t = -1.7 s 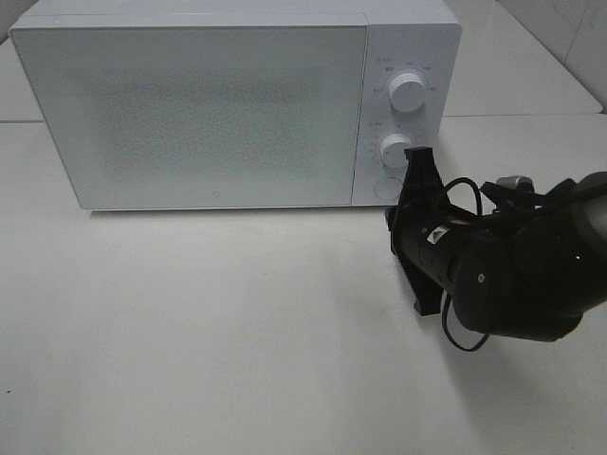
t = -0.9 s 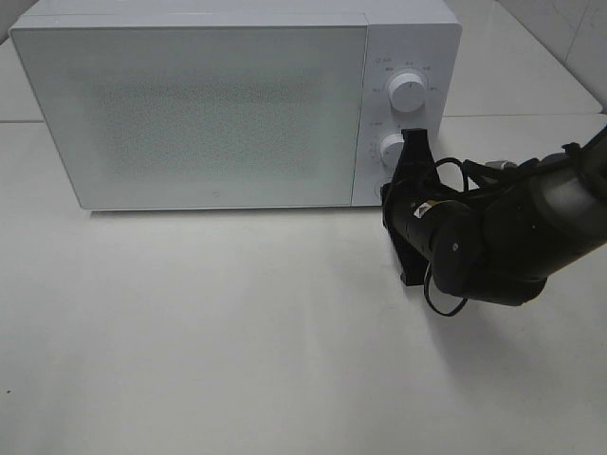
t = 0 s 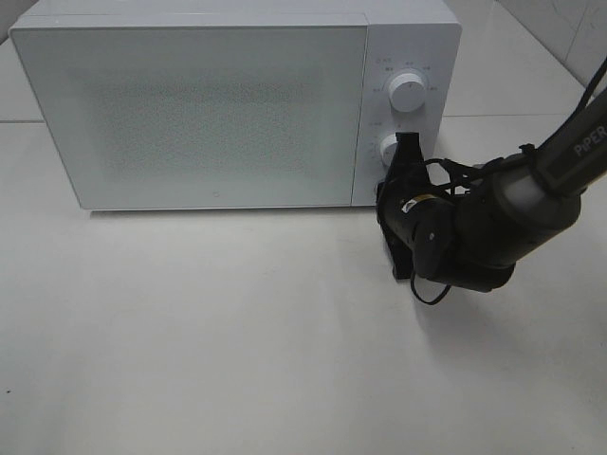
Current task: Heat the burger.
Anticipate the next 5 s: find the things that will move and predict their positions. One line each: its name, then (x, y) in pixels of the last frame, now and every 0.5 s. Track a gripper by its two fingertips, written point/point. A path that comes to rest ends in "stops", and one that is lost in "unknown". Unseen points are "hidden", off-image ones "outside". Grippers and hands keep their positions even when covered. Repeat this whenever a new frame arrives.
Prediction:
white microwave door: (201, 116) (195, 136) (189, 155) (142, 195) (119, 213) stops
right gripper: (385, 186)/(385, 192) (384, 185)/(384, 191) (383, 184)/(383, 191) (383, 184)/(383, 191) (379, 177)/(379, 184) (386, 187)/(386, 195) (396, 204)/(401, 217) (382, 185)/(409, 227) (379, 177)/(415, 235) (394, 184)/(418, 240) (409, 190)/(422, 245)

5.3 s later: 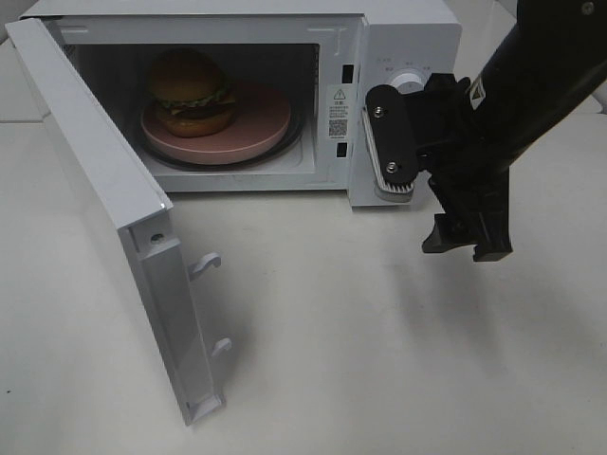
pink plate: (216, 122) (216, 122) (216, 122) (216, 122) (216, 122) (216, 122) (216, 122) (223, 121) (235, 119) (239, 124) (235, 141)
burger with lettuce and cheese: (191, 93) (191, 93) (191, 93) (191, 93) (191, 93) (191, 93) (191, 93) (203, 90) (223, 86) (228, 88) (215, 105)
right gripper: (417, 194)/(424, 248) (372, 166)/(375, 216) (327, 137)/(325, 184) (287, 131)/(289, 179) (257, 131)/(260, 179) (242, 128)/(242, 174) (241, 124)/(237, 165) (244, 127)/(241, 157) (247, 135)/(245, 151) (254, 145)/(252, 154) (263, 159)/(261, 169)

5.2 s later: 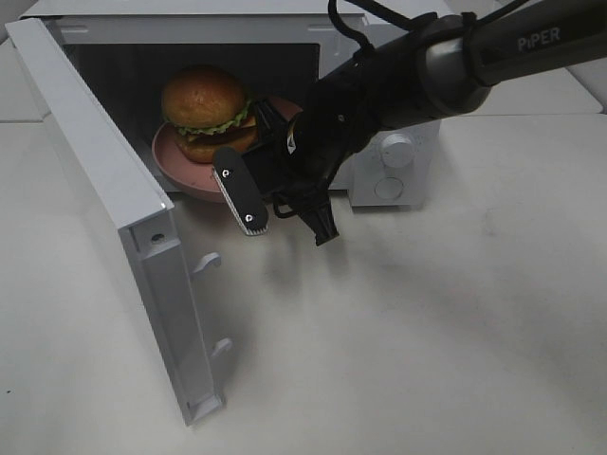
pink plate: (232, 148) (234, 155) (256, 160) (299, 179) (345, 201) (411, 227) (482, 252) (581, 269) (605, 252) hidden hidden
burger with lettuce and cheese: (209, 114) (206, 125) (220, 126) (264, 138) (311, 154) (372, 172) (434, 187) (533, 199) (597, 180) hidden hidden
right gripper: (266, 166)/(264, 175) (275, 172)/(273, 181) (310, 184)/(308, 193) (358, 209)/(356, 219) (402, 247)/(403, 257) (460, 298)/(469, 314) (533, 329)/(544, 350) outside outside outside outside

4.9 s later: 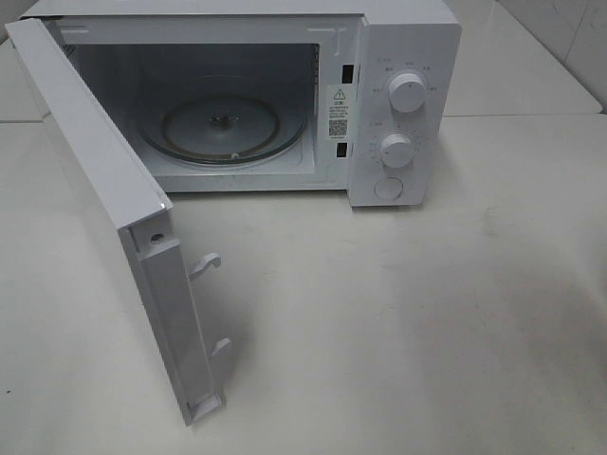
right gripper: outside outside (605, 284)/(605, 308) (605, 287)/(605, 308) (605, 289)/(605, 313) (605, 287)/(598, 320) (600, 276)/(583, 317) (581, 256)/(571, 303) (563, 236)/(558, 290) outside outside

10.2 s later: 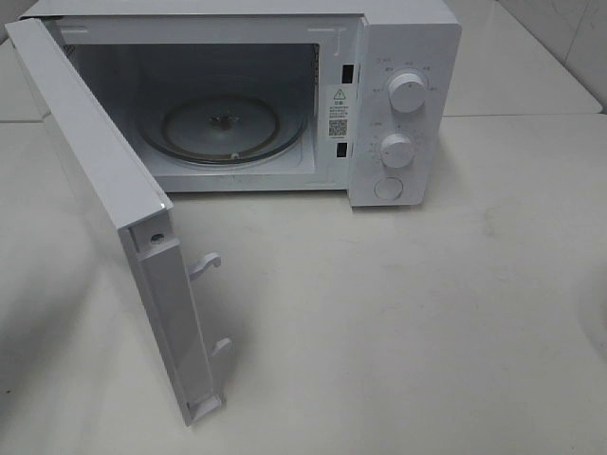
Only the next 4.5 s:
white microwave door: (117, 214) (138, 197) (193, 146) (201, 121) (201, 118) stops
left gripper: outside (83, 153)/(90, 163) (155, 127)/(162, 136) (216, 106)/(223, 113) (241, 92)/(249, 97) (270, 90)/(278, 96) (277, 89)/(284, 95) (266, 133)/(273, 140) (142, 151)/(142, 162) (34, 167)/(28, 180)

